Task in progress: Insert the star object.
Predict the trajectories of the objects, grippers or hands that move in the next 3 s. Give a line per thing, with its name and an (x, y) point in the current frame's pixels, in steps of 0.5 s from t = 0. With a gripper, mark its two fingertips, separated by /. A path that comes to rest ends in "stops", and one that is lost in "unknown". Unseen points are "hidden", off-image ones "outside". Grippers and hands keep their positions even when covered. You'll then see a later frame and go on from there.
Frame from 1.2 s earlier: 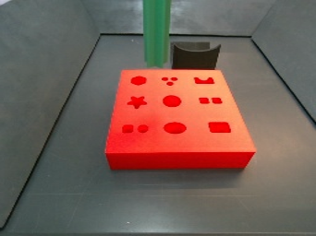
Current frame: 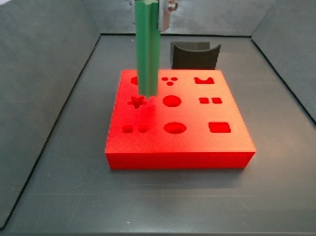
green star peg: (148, 50) (139, 55) (138, 61) (136, 64) (134, 74) (133, 84) (130, 89)
robot gripper: (137, 25)/(161, 32) (128, 30)/(151, 38) (127, 37)/(150, 45) (125, 40)/(147, 48) (123, 51)/(145, 59) (122, 62)/(143, 70) (119, 68)/(140, 76)

